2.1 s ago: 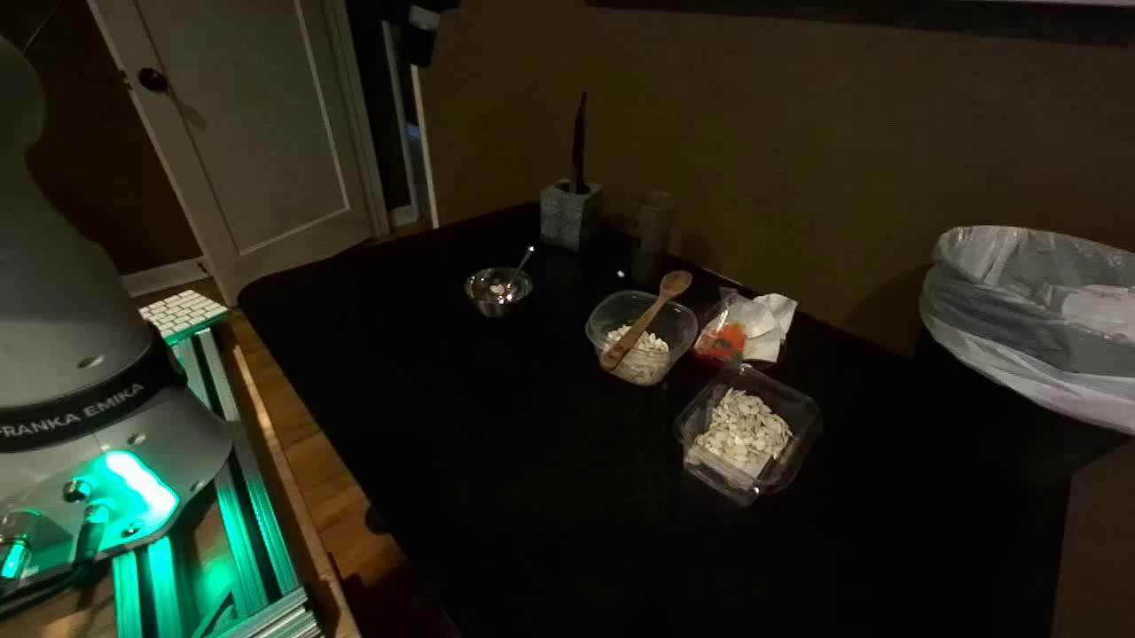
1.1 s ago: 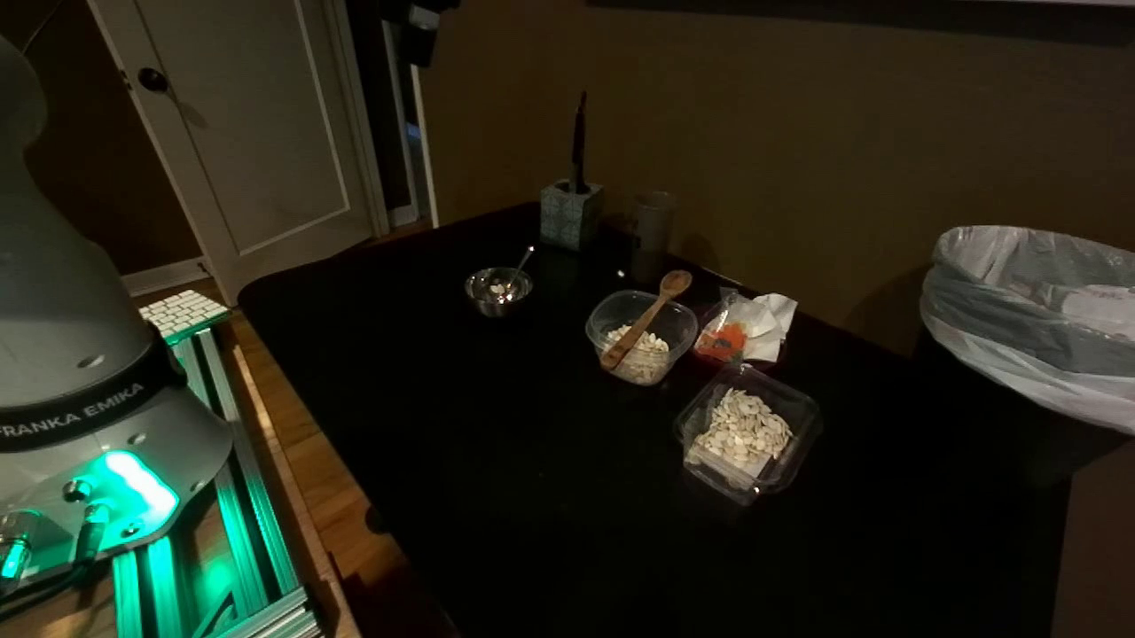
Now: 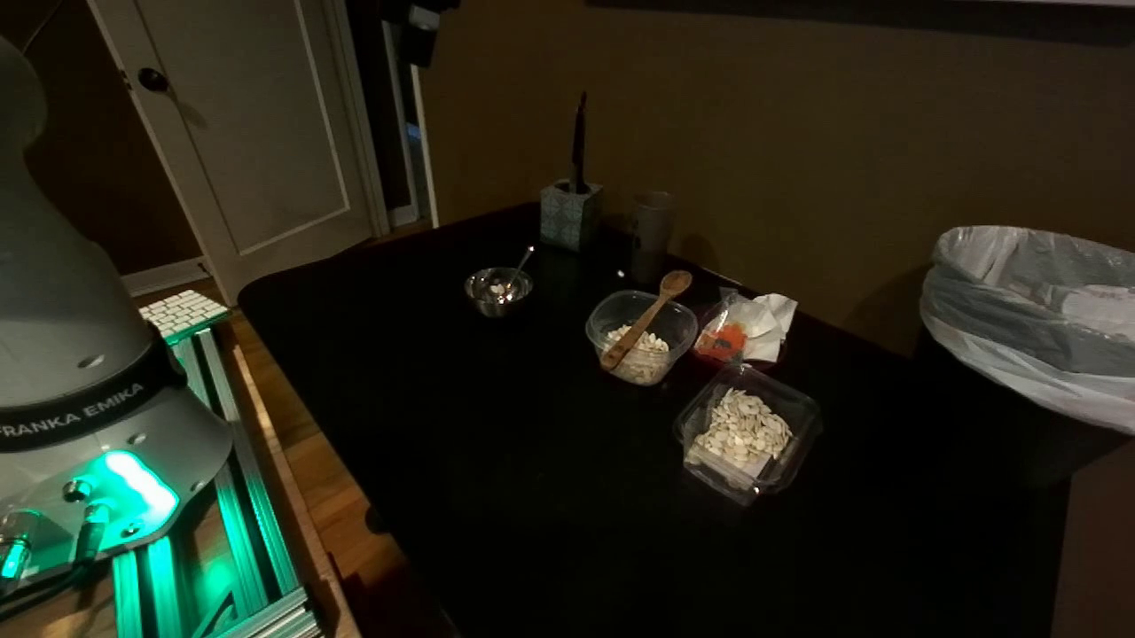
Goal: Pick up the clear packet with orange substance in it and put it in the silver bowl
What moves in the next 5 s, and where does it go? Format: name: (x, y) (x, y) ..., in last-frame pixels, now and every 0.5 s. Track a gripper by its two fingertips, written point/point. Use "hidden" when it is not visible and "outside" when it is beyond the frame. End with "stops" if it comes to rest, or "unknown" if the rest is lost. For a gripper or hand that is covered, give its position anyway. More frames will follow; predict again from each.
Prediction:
gripper: (414, 63)/(393, 26) (414, 63)/(393, 26) (429, 27)/outside (463, 8)/outside outside outside (600, 2)/outside outside outside outside (775, 114)/(785, 65)

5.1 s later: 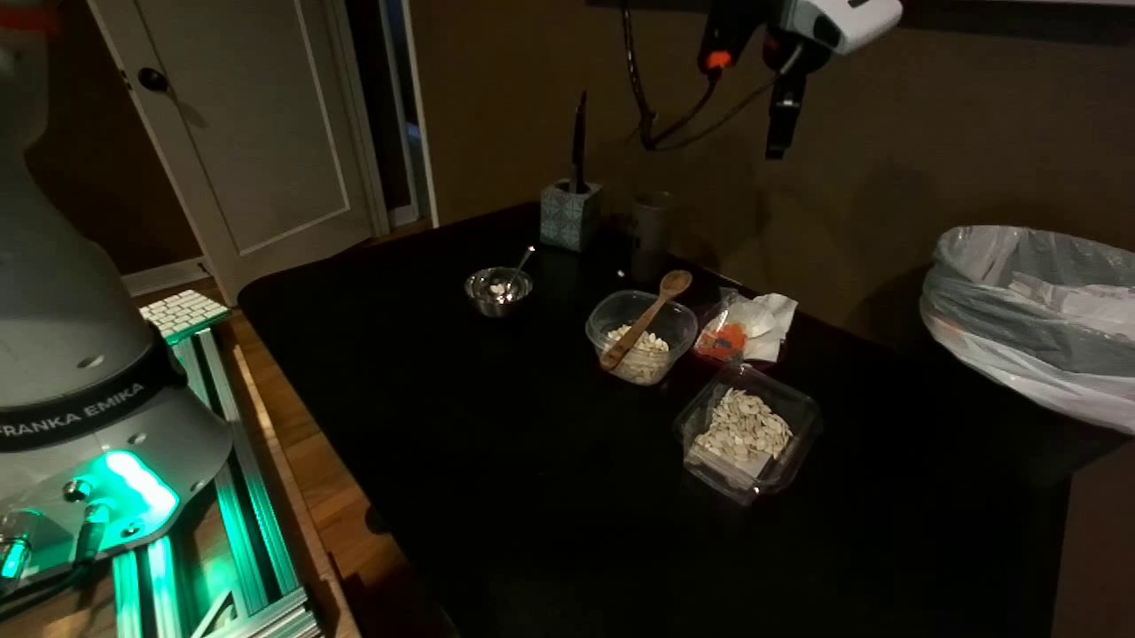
clear packet with orange substance: (722, 331) (722, 331) (722, 331) (722, 331) (722, 331) (722, 332) (722, 334) (722, 335) (727, 330) (740, 317) (753, 284)
gripper: (775, 159)/(781, 114) (738, 253)/(743, 217) (737, 261)/(735, 227) (700, 295)/(695, 263) (723, 312)/(715, 279) (741, 308)/(730, 274) (740, 318)/(728, 286) (739, 328)/(729, 304) (745, 311)/(743, 306) (764, 300)/(763, 299) (779, 267)/(779, 266)

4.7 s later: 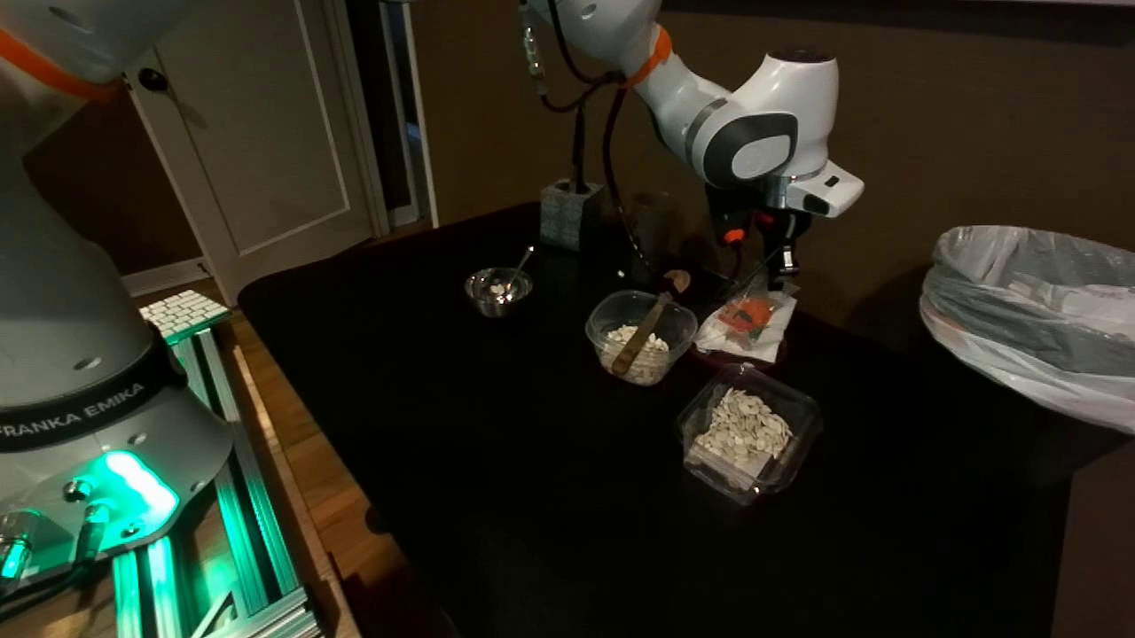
clear packet with orange substance: (748, 308) (757, 262) (727, 245) (694, 229) (657, 217) (602, 212) (558, 202) (538, 198) (518, 207) (498, 216) (493, 236)
gripper: (775, 288)/(775, 288) (782, 239)/(782, 238) (772, 196)/(772, 195) (704, 184)/(703, 182) (689, 181)/(689, 180) (618, 156)/(618, 155) (548, 149)/(548, 147) (548, 148)/(547, 146) (530, 157)/(529, 156) (497, 184)/(496, 183) (495, 206)/(495, 205)

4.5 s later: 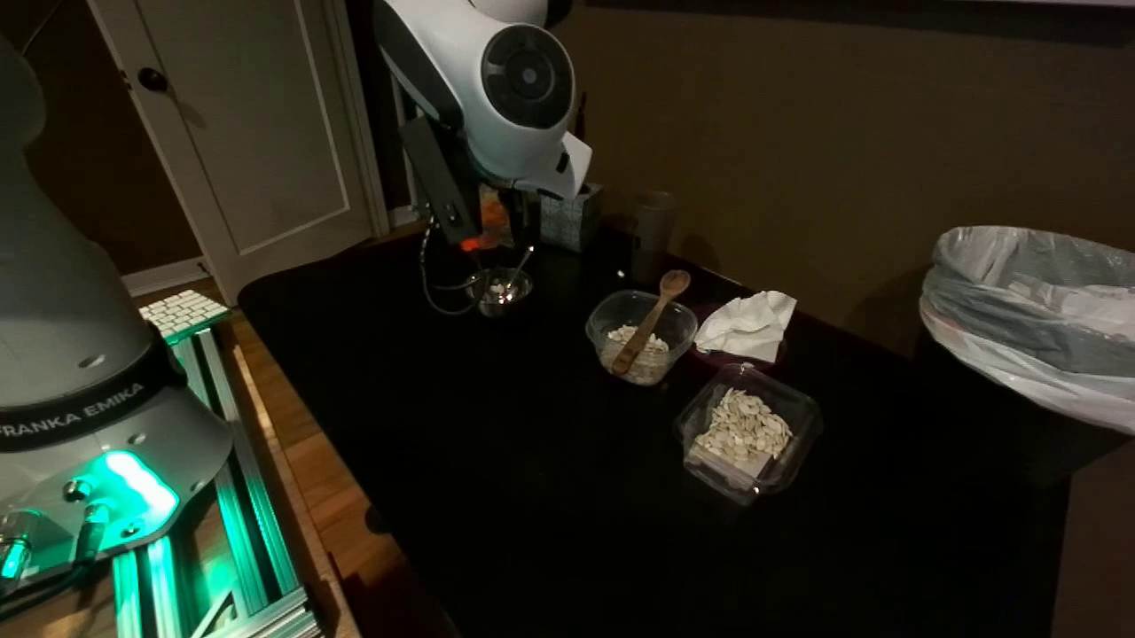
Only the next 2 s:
clear packet with orange substance: (497, 216) (492, 237) (488, 258) (492, 272) (495, 282)
gripper: (496, 185)/(495, 184) (496, 209)/(495, 208) (497, 227)/(497, 226) (499, 235)/(498, 234) (506, 266)/(498, 249)

